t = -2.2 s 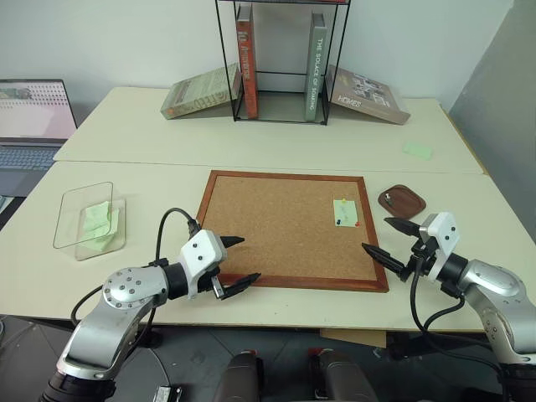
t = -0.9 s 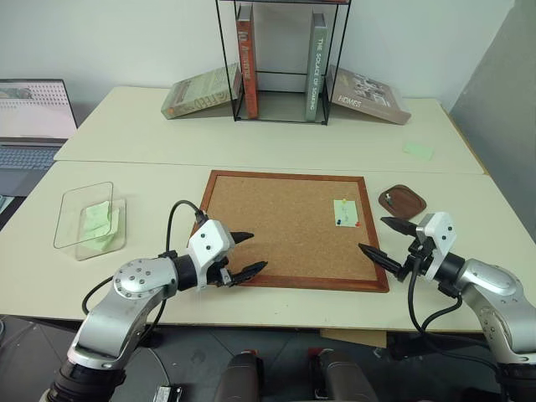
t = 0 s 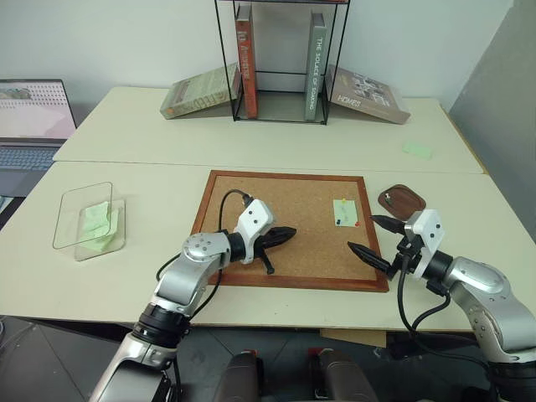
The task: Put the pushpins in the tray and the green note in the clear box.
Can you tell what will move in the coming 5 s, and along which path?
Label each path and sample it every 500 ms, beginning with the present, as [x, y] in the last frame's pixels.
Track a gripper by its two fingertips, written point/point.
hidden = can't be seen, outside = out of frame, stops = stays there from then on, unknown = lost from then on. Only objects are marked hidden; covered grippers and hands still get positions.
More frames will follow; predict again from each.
yellow pushpin: [343, 200] [343, 200] [343, 200] hidden hidden hidden hidden hidden [415, 203] stops
right gripper: [369, 216]/[348, 242] [356, 198]/[332, 215] [348, 197]/[334, 206] [343, 196]/[337, 200] [347, 188]/[345, 190] [380, 186]/[377, 189] [410, 201]/[407, 204] [398, 207]/[388, 214] [386, 213]/[369, 224] [371, 217]/[355, 227] [358, 220]/[351, 225]

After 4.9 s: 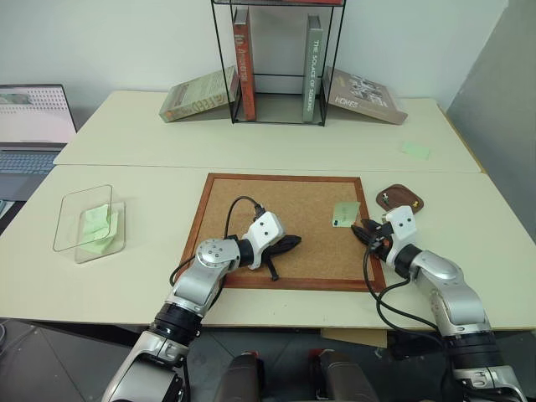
red pushpin: [354, 224] hidden hidden hidden hidden hidden [407, 198] stops
green note: [345, 214] [344, 213] [344, 213] [345, 214] [345, 214] [345, 214] [343, 214] [341, 211] [340, 208] [344, 201] [345, 199]
right gripper: [361, 219]/[351, 225] [353, 217]/[351, 220] [365, 204]/[363, 206] [391, 192]/[385, 195] [404, 189]/[389, 194] [400, 187]/[374, 198] [353, 223]/[334, 241] [342, 215]/[326, 230] [334, 214]/[329, 220] [331, 207]/[328, 210] [327, 204]/[326, 206]

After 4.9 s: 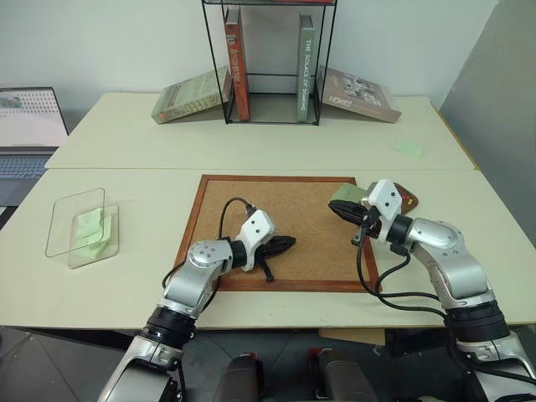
green note: [347, 197] [337, 208] [331, 214] [328, 207] [324, 208] [328, 214] [327, 216] [326, 214] [324, 214] [311, 204] [298, 192]
left gripper: [296, 239]/[296, 241] [298, 213]/[307, 230] [310, 194]/[322, 221] [309, 193]/[322, 220] [302, 193]/[311, 220] [307, 188]/[313, 219] [323, 185]/[327, 218] [330, 204]/[329, 214] [319, 206]/[325, 214] [311, 195]/[314, 199] [301, 183]/[302, 185]
right gripper: [329, 202]/[328, 204] [320, 211]/[319, 214] [314, 216]/[313, 219] [312, 210]/[311, 214] [307, 211]/[306, 214] [311, 217]/[309, 220] [307, 221]/[306, 224] [304, 223]/[302, 226] [303, 222]/[301, 225] [330, 202]/[329, 205] [367, 185]/[363, 190]

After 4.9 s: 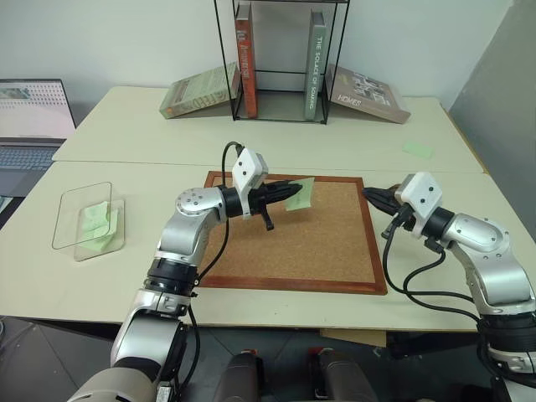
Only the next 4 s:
green note: [299, 193] [295, 186] [291, 179] [270, 166] [140, 168] [67, 191] [58, 215] [63, 228] [65, 234]
left gripper: [301, 185]/[303, 187] [297, 177]/[299, 179] [293, 169]/[295, 171] [271, 155]/[273, 157] [140, 156]/[143, 158] [66, 179]/[68, 182] [79, 190]/[87, 196] [146, 170]/[167, 183] [198, 177]/[221, 194]
right gripper: [363, 188]/[362, 192] [382, 173]/[370, 185] [400, 158]/[377, 178] [388, 150]/[362, 182] [296, 177]/[282, 215] [249, 189]/[241, 232] [252, 188]/[242, 231] [279, 182]/[265, 221] [309, 195]/[291, 229]

